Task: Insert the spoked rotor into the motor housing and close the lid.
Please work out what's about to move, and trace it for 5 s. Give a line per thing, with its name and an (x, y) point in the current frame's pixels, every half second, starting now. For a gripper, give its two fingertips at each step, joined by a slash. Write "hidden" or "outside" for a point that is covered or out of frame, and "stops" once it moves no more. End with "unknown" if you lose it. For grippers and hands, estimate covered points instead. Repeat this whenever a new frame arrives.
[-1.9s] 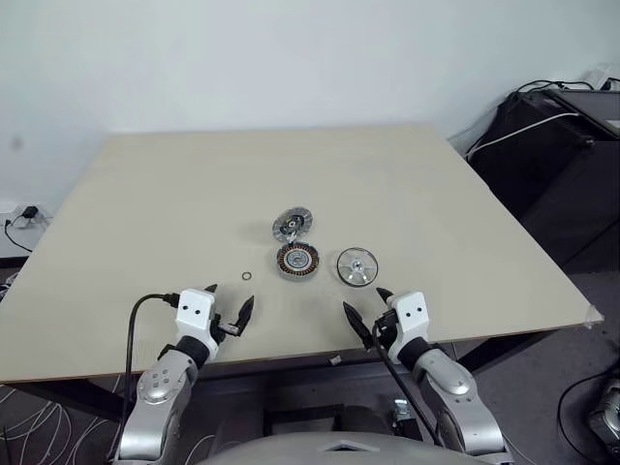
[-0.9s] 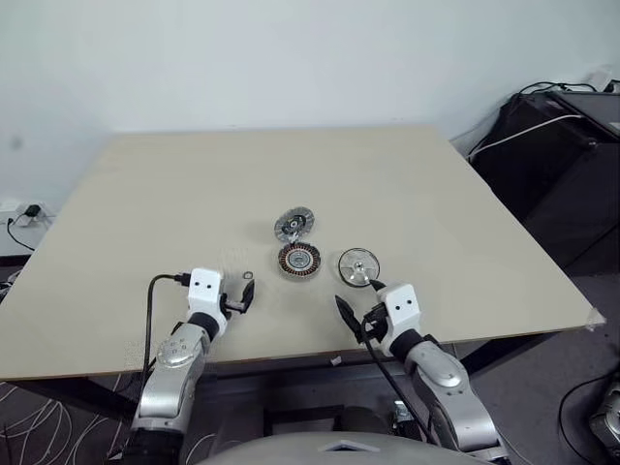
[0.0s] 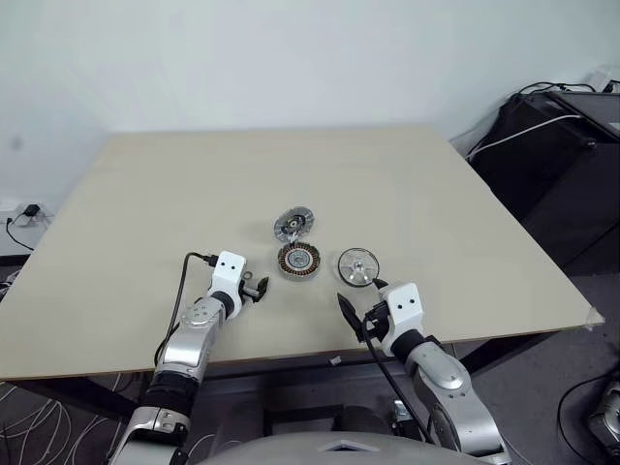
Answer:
small metal ring: (247, 276) (265, 269) (282, 262) (295, 258) (299, 258) (299, 259) (298, 259) (298, 259) (298, 259) hidden hidden
left gripper: (235, 274)/(268, 277) (256, 267)/(278, 270) (276, 259)/(287, 263) (291, 255)/(296, 259) (295, 255)/(301, 258) (295, 252)/(312, 259) (287, 238)/(304, 248) (248, 262)/(255, 265) (257, 286)/(261, 287) (260, 292)/(265, 293) (262, 294)/(267, 295)
right gripper: (337, 293)/(372, 278) (338, 293)/(373, 279) (339, 294)/(373, 280) (339, 295)/(375, 281) (341, 293)/(378, 280) (342, 293)/(379, 280) (342, 290)/(375, 279) (323, 277)/(334, 274) (307, 266)/(311, 263) (298, 263)/(302, 260) (291, 261)/(295, 258)

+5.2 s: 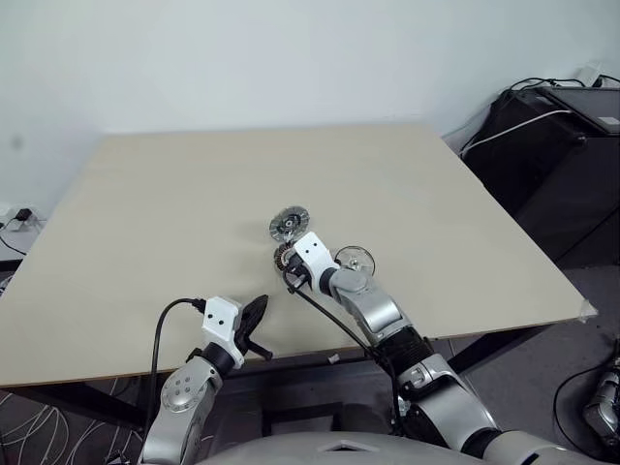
right gripper: (289, 260)/(293, 257) (290, 258)/(294, 255) (291, 257)/(294, 254) (291, 257)/(295, 254) (292, 257)/(295, 254) (292, 257)/(295, 254) (290, 256)/(294, 253) (284, 255)/(288, 252) (293, 253)/(297, 251) (345, 251)/(354, 250) (377, 264)/(401, 266)

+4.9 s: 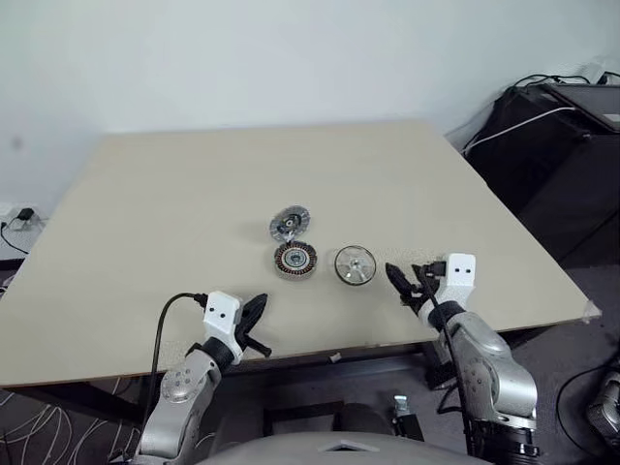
spoked rotor: (357, 266) (357, 265) (357, 264) (356, 264) (356, 263) (345, 265) (342, 264) (339, 264) (339, 264) (356, 254) (301, 249)
left gripper: (263, 294)/(267, 294) (265, 295)/(269, 296) (265, 298)/(269, 299) (265, 298)/(269, 299) (264, 299)/(268, 300) (264, 300)/(268, 301) (265, 300)/(269, 301) (267, 301)/(271, 302) (267, 302)/(270, 303) (265, 305)/(269, 306) (265, 310)/(269, 311)
right gripper: (386, 263)/(412, 264) (367, 262)/(384, 268) (355, 259)/(362, 269) (361, 253)/(365, 263) (354, 253)/(359, 264) (346, 256)/(351, 267) (349, 258)/(353, 269) (344, 262)/(350, 273) (351, 262)/(355, 270) (371, 254)/(374, 261) (318, 246)/(321, 252)

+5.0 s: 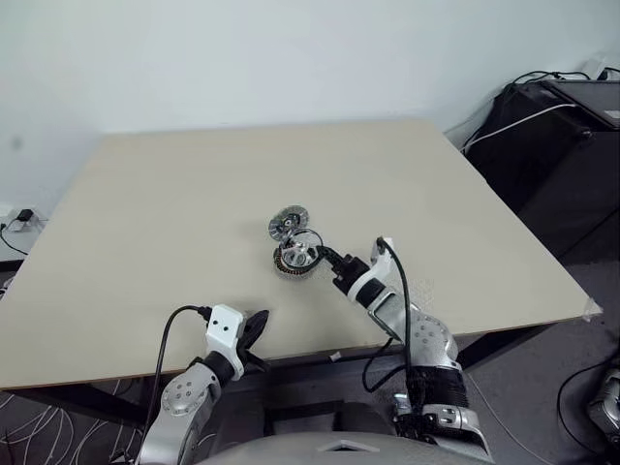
spoked rotor: (301, 249) (286, 246) (287, 253) (289, 254) (291, 256) (291, 258) (291, 258) (292, 258) stops
right gripper: (318, 246)/(321, 252) (301, 243)/(304, 249) (302, 247)/(304, 254) (300, 244)/(303, 255) (294, 239)/(300, 257) (323, 224)/(325, 235) (305, 246)/(307, 252) (286, 259)/(290, 259) (282, 265)/(287, 263) (280, 267)/(284, 264) (278, 259)/(283, 256)

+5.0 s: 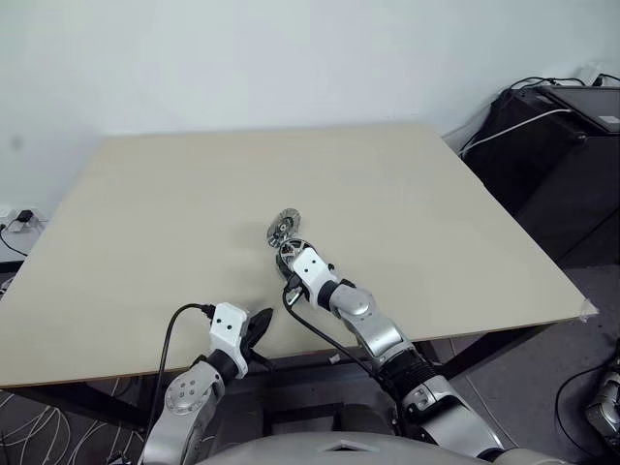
spoked rotor: (296, 258) (295, 259) (295, 260) (295, 261) (295, 261) (296, 261) (296, 261) (305, 259) (318, 257) (331, 266) (326, 276)
motor housing with copper coils: (296, 263) (296, 263) (296, 263) (296, 263) (296, 263) (296, 263) (296, 263) (304, 262) (317, 261) (329, 270) (322, 280)
round metal motor lid: (283, 227) (283, 227) (283, 227) (283, 227) (283, 227) (283, 227) (283, 227) (299, 228) (325, 229) (354, 241) (356, 253)
right gripper: (278, 259)/(283, 256) (285, 246)/(290, 243) (289, 245)/(294, 242) (285, 255)/(290, 252) (286, 261)/(290, 257) (294, 269)/(297, 264) (300, 270)/(303, 265) (309, 272)/(314, 259) (319, 275)/(326, 251) (322, 284)/(336, 255) (308, 290)/(323, 261)

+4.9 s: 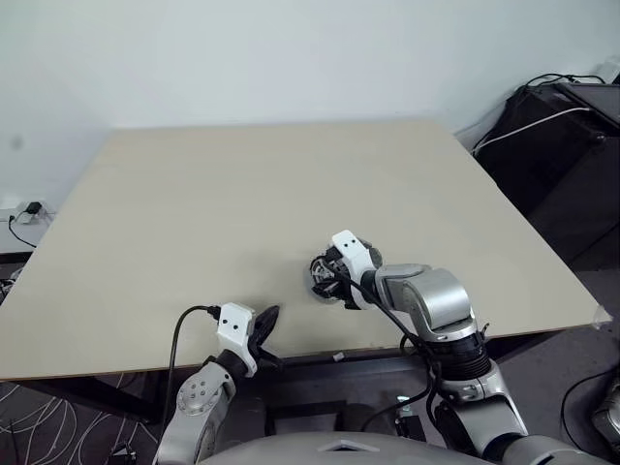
spoked rotor: (329, 278) (310, 270) (310, 275) (314, 278) (316, 278) (317, 278) (323, 275) (311, 282) (311, 275) (306, 279) (307, 281)
motor housing with copper coils: (325, 282) (310, 273) (310, 277) (314, 280) (316, 281) (317, 281) (322, 278) (310, 286) (310, 279) (306, 282) (307, 284)
round metal motor lid: (361, 253) (337, 251) (331, 252) (334, 253) (337, 253) (338, 253) (352, 252) (349, 270) (352, 267) (342, 262) (339, 260)
right gripper: (314, 290)/(329, 261) (283, 291)/(296, 261) (285, 301)/(296, 271) (312, 304)/(320, 276) (331, 297)/(335, 274) (338, 289)/(339, 273) (345, 284)/(346, 274) (325, 293)/(326, 286) (321, 284)/(323, 277) (316, 294)/(318, 282) (259, 280)/(261, 269)

